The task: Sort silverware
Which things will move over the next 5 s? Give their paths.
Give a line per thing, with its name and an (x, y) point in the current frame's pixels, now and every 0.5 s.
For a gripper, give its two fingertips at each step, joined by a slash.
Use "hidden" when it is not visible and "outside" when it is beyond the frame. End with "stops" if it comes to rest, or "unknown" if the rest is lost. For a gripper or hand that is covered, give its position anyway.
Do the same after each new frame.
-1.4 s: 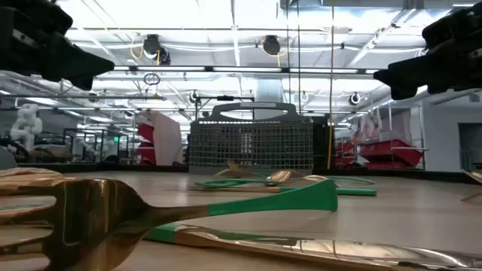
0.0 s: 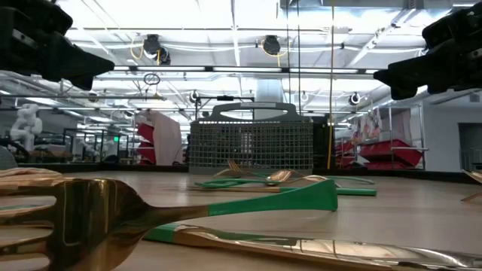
robot's left gripper: (112, 69)/(111, 68) (112, 69)/(111, 68) (112, 69)/(112, 68) (115, 39)/(115, 39) (110, 1)/(110, 1) (114, 14)/(113, 13) (119, 6)/(113, 0) (143, 55)/(137, 45) (141, 71)/(136, 61) (140, 77)/(135, 69) (140, 79)/(135, 70)
robot's right gripper: (387, 69)/(375, 75) (387, 68)/(375, 75) (374, 68)/(367, 77) (373, 59)/(366, 70) (374, 51)/(367, 64) (367, 62)/(362, 72) (342, 92)/(342, 93) (327, 148)/(329, 145) (303, 167)/(305, 161) (314, 189)/(314, 184) (300, 178)/(301, 178)

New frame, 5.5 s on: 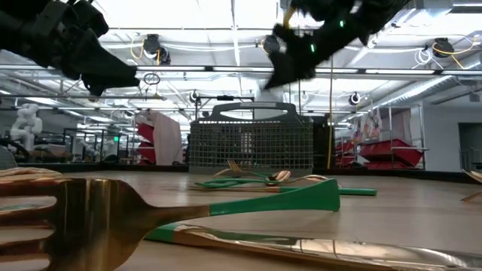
gold fork with green handle: (277, 86) (267, 81) (270, 113) (267, 122) (264, 132) (262, 138) stops
robot's left gripper: (138, 83)/(134, 75) (140, 86)/(138, 79) (140, 87)/(138, 80) (139, 88)/(138, 81) (138, 91)/(136, 84) (138, 94)/(136, 88) (136, 97)/(135, 91) (134, 100)/(134, 95) (135, 100)/(134, 95) (134, 103)/(133, 98) (133, 104)/(133, 99)
robot's right gripper: (260, 82)/(260, 82) (262, 73)/(262, 73) (260, 103)/(261, 103) (256, 91)/(263, 93) (258, 89)/(266, 91) (260, 113)/(267, 115) (246, 158)/(254, 156) (269, 154)/(267, 151) (282, 160)/(276, 157) (286, 193)/(282, 188) (288, 184)/(288, 184)

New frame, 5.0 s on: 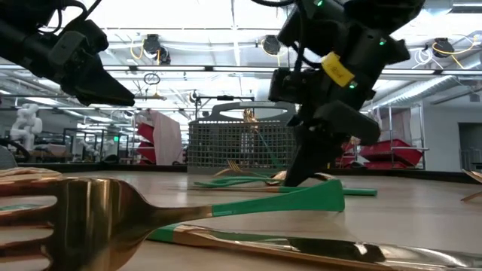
gold fork with green handle: (279, 179) (290, 94) (292, 83) (277, 117) (275, 122) (261, 135) (258, 138) stops
robot's right gripper: (288, 184)/(288, 184) (284, 96)/(284, 96) (298, 81)/(298, 81) (297, 94)/(297, 94) (296, 103)/(291, 99) (296, 92)/(288, 83) (308, 56)/(311, 47) (458, 93)/(452, 95) outside outside outside

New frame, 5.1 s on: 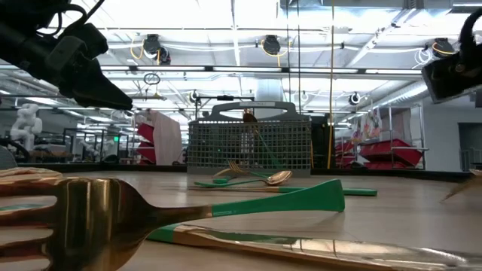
gold fork with green handle: (468, 187) (401, 97) (324, 21) (339, 32) (288, 24) (278, 41) (301, 84) (302, 111) (296, 127) (292, 134) (291, 137)
robot's right gripper: outside (356, 85)/(356, 85) outside (329, 16)/(329, 16) (263, 28)/(263, 28) (291, 28)/(291, 28) (294, 77)/(294, 77) (301, 101)/(301, 101) (286, 104)/(286, 104) (289, 112)/(291, 112) (288, 103)/(294, 106)

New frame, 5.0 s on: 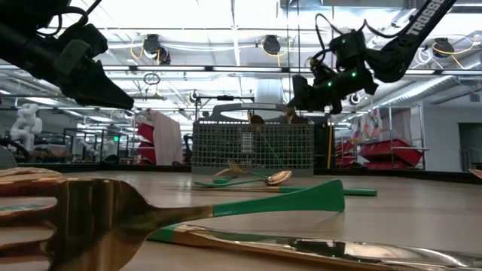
gold fork with green handle: (151, 217) (151, 217) (151, 217) (151, 217) (151, 217) (151, 217) (151, 217) (148, 202) (136, 114) (263, 37) (302, 43)
gold knife with green handle: (294, 247) (294, 247) (294, 247) (294, 247) (294, 247) (294, 247) (294, 247) (294, 247) (275, 225) (278, 227) (279, 227)
robot's left gripper: (132, 107)/(132, 103) (128, 112)/(128, 109) (129, 112)/(129, 108) (128, 113)/(129, 109) (128, 113)/(129, 109) (126, 116)/(126, 112) stops
robot's right gripper: (288, 103)/(294, 106) (321, 89)/(326, 93) (384, 98)/(384, 110) (325, 116)/(312, 126) (292, 76)/(257, 88) (268, 146)/(234, 147) (267, 185)/(233, 180) (254, 218)/(252, 217) (198, 130)/(198, 130) (261, 14)/(261, 14) (313, 48)/(313, 48)

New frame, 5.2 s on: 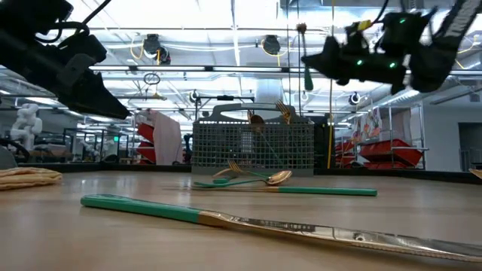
gold fork with green handle: (305, 56) (295, 81) (295, 108) (295, 134) stops
robot's left gripper: (126, 117)/(128, 114) (125, 117)/(127, 115) (124, 119)/(125, 118) (124, 120)/(125, 118) (128, 104)/(123, 95) (173, 88)/(177, 86) (222, 111)/(222, 113) (247, 135)/(241, 139) (252, 154)/(245, 157) (253, 172)/(244, 175) (244, 176)/(244, 176)
robot's right gripper: (301, 60)/(301, 60) (292, 88)/(292, 88) (289, 103)/(289, 103) (289, 102)/(293, 105) (295, 35)/(296, 44) (308, 36)/(308, 44) (309, 44)/(307, 51) (312, 47)/(308, 54) (313, 44)/(309, 51) stops

